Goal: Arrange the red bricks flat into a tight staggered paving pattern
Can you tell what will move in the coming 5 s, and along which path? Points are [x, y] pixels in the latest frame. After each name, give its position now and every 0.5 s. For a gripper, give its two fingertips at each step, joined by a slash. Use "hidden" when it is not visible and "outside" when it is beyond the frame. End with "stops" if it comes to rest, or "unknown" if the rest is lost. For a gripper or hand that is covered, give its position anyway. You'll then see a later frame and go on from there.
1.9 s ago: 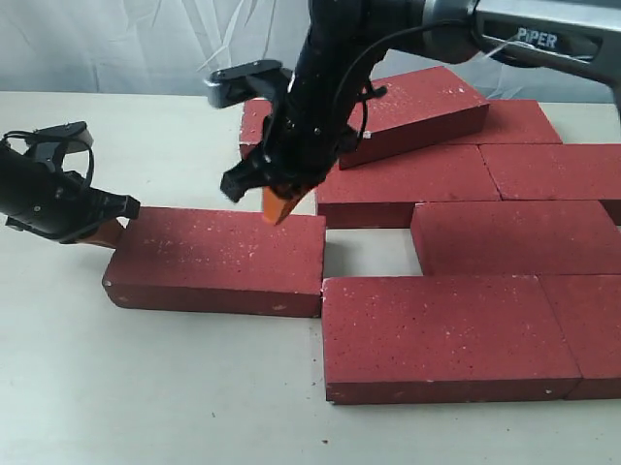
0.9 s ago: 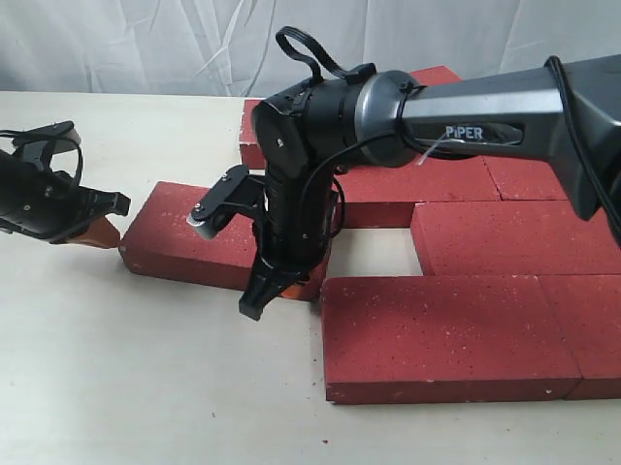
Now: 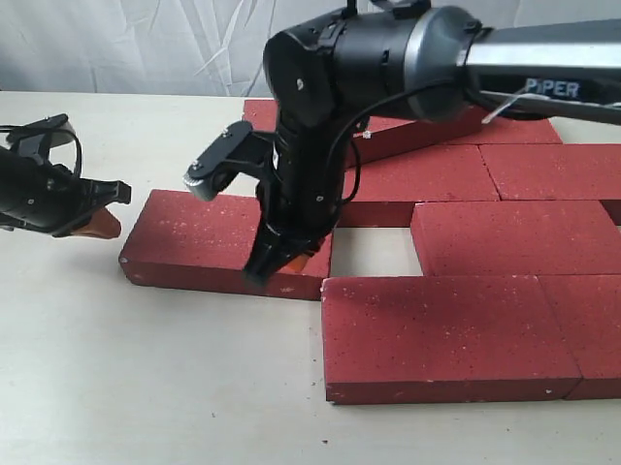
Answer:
red brick: [229, 243] [232, 245] [240, 249] [273, 255] [282, 255] [282, 255] [282, 255] [282, 255] [296, 254] [315, 252] [325, 251]
robot's left gripper: [120, 232]/[120, 232] [140, 252]/[140, 252] [146, 271]/[147, 271] [176, 282]/[176, 282] [173, 275]/[174, 275] [148, 235]/[149, 235] [172, 233]/[172, 233] [172, 236]/[172, 236] [201, 242]/[201, 242] [223, 252]/[224, 252] [235, 249]/[235, 249]
robot's right gripper: [290, 266]/[290, 266] [376, 241]/[376, 241] [394, 273]/[394, 273] [431, 253]/[431, 253] [467, 208]/[467, 208] [440, 196]/[441, 196] [439, 195]/[439, 195] stops

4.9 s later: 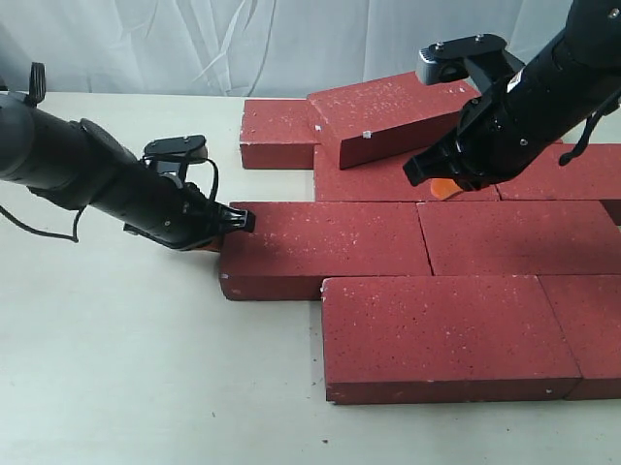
red brick with white chip: [398, 117] [398, 117] [398, 117] [398, 117] [398, 117] [398, 117] [398, 117] [398, 117] [397, 114] [395, 107] [390, 85]
robot's left gripper: [235, 249]/[235, 249] [210, 254]/[210, 254] [189, 252]/[190, 252] [225, 255]/[225, 255] [184, 250]/[185, 250] [129, 230]/[129, 230] [161, 113]/[161, 113] [266, 117]/[266, 117] [320, 118]/[320, 118] [319, 127]/[319, 127] [307, 92]/[308, 92]
robot's right gripper: [436, 192]/[436, 192] [435, 192]/[435, 192] [434, 192]/[434, 191] [433, 191]/[433, 191] [432, 188]/[432, 188] [430, 180]/[430, 180] [457, 61]/[457, 61] [498, 56]/[498, 56] [484, 97]/[484, 97] [476, 98]/[476, 98] [476, 68]/[476, 68]

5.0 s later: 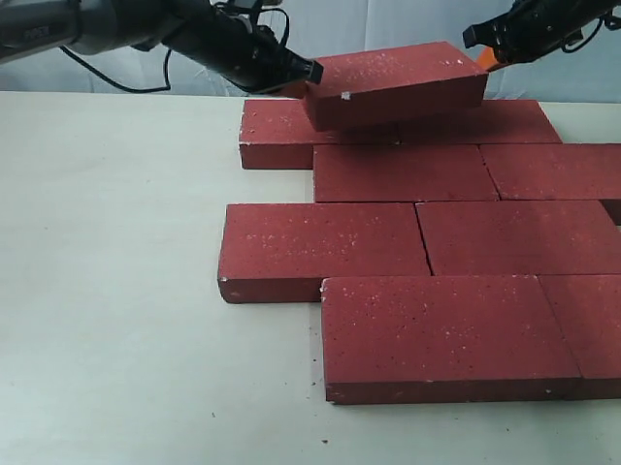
red brick with white chip: [390, 85] [338, 78] [167, 127] [110, 168] [108, 198] [109, 203] [109, 203] [115, 201] [130, 197] [137, 195] [137, 194]
robot's left gripper: [307, 92]/[308, 92] [242, 75]/[242, 75] [62, 120]/[63, 120] [7, 154]/[8, 154] outside outside outside [15, 208]/[16, 208] [34, 206]/[35, 206] [38, 201]/[38, 201] [30, 184]/[31, 183]
robot's right gripper: [476, 68]/[476, 68] [428, 62]/[428, 62] [262, 120]/[262, 120] [199, 173]/[199, 173] [206, 196]/[206, 196] [194, 196]/[194, 196] [156, 265]/[156, 265] [160, 242]/[160, 242] [170, 214]/[170, 214] [168, 238]/[168, 238] [174, 229]/[174, 229]

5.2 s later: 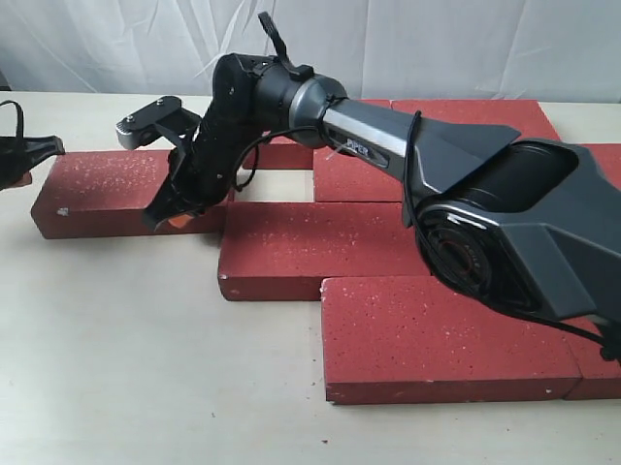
red brick with white chip: [137, 193] [135, 191] [135, 191] [139, 190] [141, 189] [146, 185] [148, 184] [148, 184] [147, 184] stops
robot's left gripper: [30, 178]/[30, 178] [15, 179]/[16, 178] [29, 180]/[30, 180] [61, 173]/[61, 173] [60, 171]/[60, 171] [60, 170]/[60, 170] [38, 173]/[38, 173] [53, 175]/[53, 175] [58, 179]/[58, 179] [60, 178]/[60, 178] [69, 177]/[69, 177]
robot's right gripper: [171, 222]/[171, 222] [173, 218]/[173, 218] [269, 132]/[269, 132] [266, 159]/[266, 159] [194, 226]/[194, 226] [189, 203]/[189, 203] [215, 142]/[215, 142] [246, 167]/[246, 167] [254, 181]/[254, 181] [238, 187]/[238, 187] [241, 195]/[241, 195]

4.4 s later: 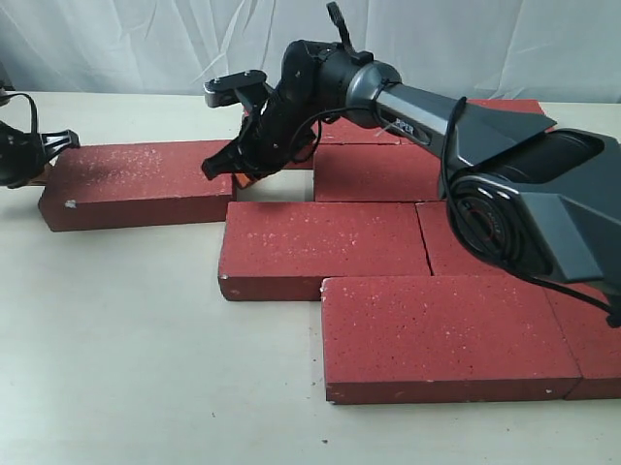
red brick with white chip: [141, 185] [142, 185] [144, 184] [145, 184] [145, 184] [145, 186] [145, 186] [145, 187] [148, 187] [152, 187] [164, 187]
robot's left gripper: [59, 179]/[60, 179] [64, 178]/[65, 178] [70, 175]/[70, 175] [68, 174]/[69, 174] [68, 174]/[68, 174] [68, 174]/[69, 174] [70, 175]/[70, 175] [70, 176]/[70, 176] [72, 177]/[72, 177] [74, 177]/[74, 177] [88, 177]/[88, 177]
robot's right gripper: [238, 183]/[238, 183] [240, 194]/[240, 194] [244, 198]/[244, 198] [242, 201]/[242, 201] [248, 161]/[248, 161] [243, 176]/[243, 176] [244, 184]/[244, 184] [243, 187]/[243, 187] [250, 187]/[250, 187] [274, 156]/[274, 156] [288, 153]/[288, 153]

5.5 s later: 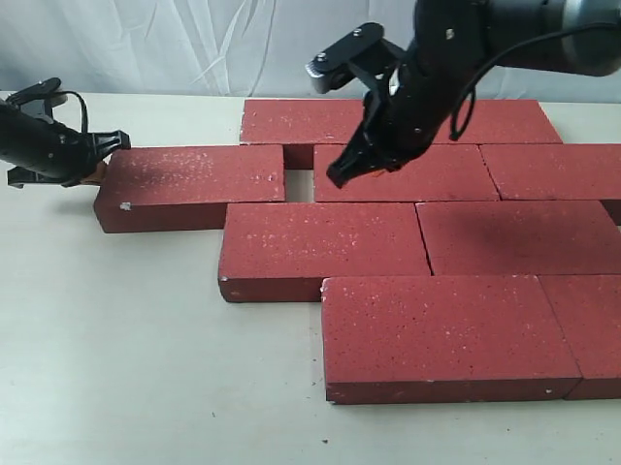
red brick with white chip: [192, 188] [212, 187] [224, 186] stops
robot's left gripper: [115, 179]/[115, 179] [139, 178]/[139, 177] [150, 175]/[151, 175] [127, 177]/[128, 177] [67, 118]/[67, 117] [8, 83]/[8, 82] outside outside outside stops
robot's right gripper: [371, 169]/[371, 169] [450, 196]/[450, 196] [447, 190]/[447, 190] [445, 188]/[445, 188] [496, 187]/[496, 187] [590, 146]/[590, 146] outside outside outside stops

